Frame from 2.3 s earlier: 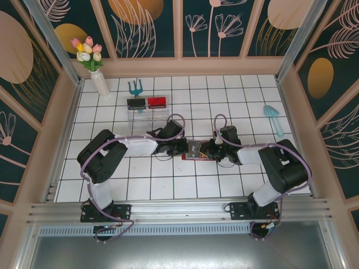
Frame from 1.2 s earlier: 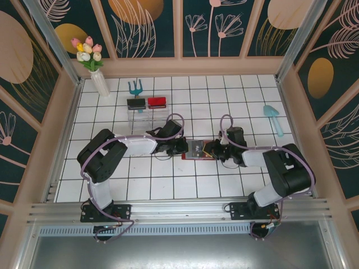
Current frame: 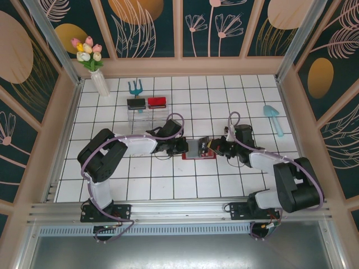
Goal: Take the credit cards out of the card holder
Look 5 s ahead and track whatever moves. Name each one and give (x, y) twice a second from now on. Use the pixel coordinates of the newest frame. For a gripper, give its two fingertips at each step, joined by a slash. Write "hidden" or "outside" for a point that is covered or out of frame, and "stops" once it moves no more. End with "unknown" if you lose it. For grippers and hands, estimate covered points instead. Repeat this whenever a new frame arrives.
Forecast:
black credit card: (204, 146) (204, 140) (198, 113) (190, 102) (185, 103) (182, 104) (181, 105) (169, 101) (154, 96) (141, 94) (136, 106)
robot's left gripper: (187, 149)/(188, 149) (185, 139)/(191, 137) (178, 108)/(181, 105) (182, 107)/(183, 105) (176, 104)/(178, 102) (178, 109)/(179, 107) (178, 110)/(179, 109) (179, 110)/(179, 110) (162, 104)/(162, 103) (136, 86)/(136, 86) (137, 97)/(137, 97)
robot's right gripper: (209, 144)/(209, 144) (211, 141)/(211, 141) (205, 110)/(205, 110) (195, 102)/(195, 102) (194, 103)/(194, 103) (190, 104)/(190, 104) (189, 105)/(189, 105) (188, 105)/(189, 106) (200, 99)/(207, 103) (206, 97)/(219, 103) (207, 93)/(220, 98)

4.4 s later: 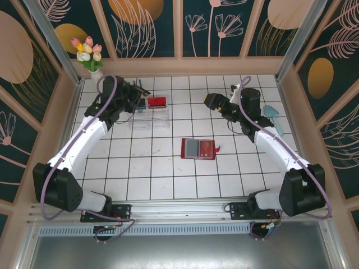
black credit card: (142, 91) (137, 104) stops
robot's left gripper: (140, 92)/(140, 92) (138, 95)/(138, 94) (138, 98)/(138, 98) (137, 102)/(137, 101) (138, 99)/(138, 99) (138, 101)/(138, 101) (139, 102)/(139, 102) (139, 103)/(139, 99) (136, 99)/(137, 89) (137, 100)/(144, 89) (169, 125)/(175, 121)
robot's right gripper: (205, 98)/(217, 104) (207, 93)/(220, 98) (207, 92)/(221, 98) (207, 95)/(221, 101) (207, 96)/(221, 101) (208, 96)/(222, 102) (207, 97)/(221, 103) (207, 98)/(221, 104) (207, 98)/(221, 104) (203, 110)/(215, 113) (203, 141)/(208, 142)

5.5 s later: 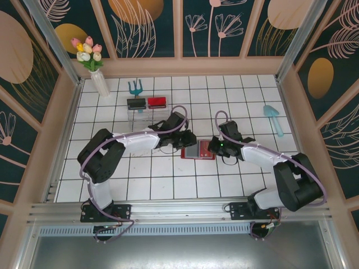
robot's left gripper: (194, 143)/(197, 142) (198, 144)/(201, 143) (199, 146)/(202, 145) (200, 146)/(203, 145) (199, 147)/(202, 146) (199, 148)/(202, 147) (199, 148)/(202, 147) (198, 148)/(201, 147) (200, 148)/(203, 148) (201, 148)/(201, 148) (198, 150)/(198, 150)

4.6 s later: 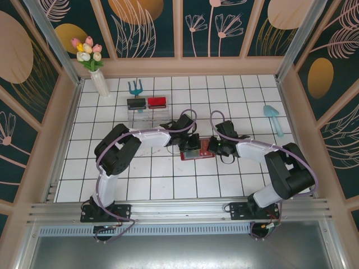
robot's left gripper: (201, 148)/(201, 148) (198, 150)/(198, 150) (197, 150)/(199, 149) (197, 152)/(200, 151) (196, 152)/(200, 151) (196, 152)/(199, 151) (196, 152)/(199, 151) (197, 152)/(198, 152) (194, 153)/(194, 152) (193, 151)/(195, 151) (199, 149)/(203, 148)

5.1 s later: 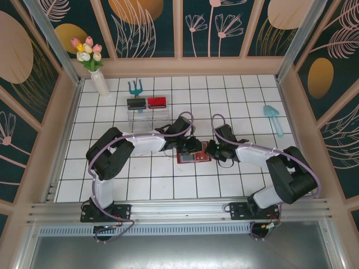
robot's left gripper: (199, 151)/(203, 150) (195, 153)/(198, 152) stops

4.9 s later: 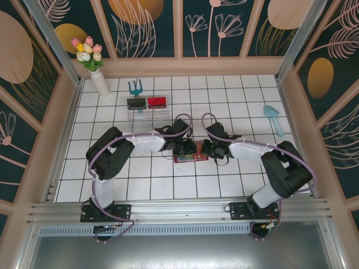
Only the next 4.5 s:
red credit card: (199, 151) (197, 150) (196, 150) (193, 150) (193, 150) (193, 150) (194, 150) (193, 150) (188, 150) (182, 149)
robot's left gripper: (194, 153)/(197, 152) (194, 153)/(195, 153) (192, 151)/(192, 151) (188, 151)/(189, 151) (189, 151)/(189, 150) (190, 151)/(190, 151) (190, 151)/(190, 151) (187, 152)/(188, 152) (184, 151)/(184, 151) (177, 149)/(177, 149)

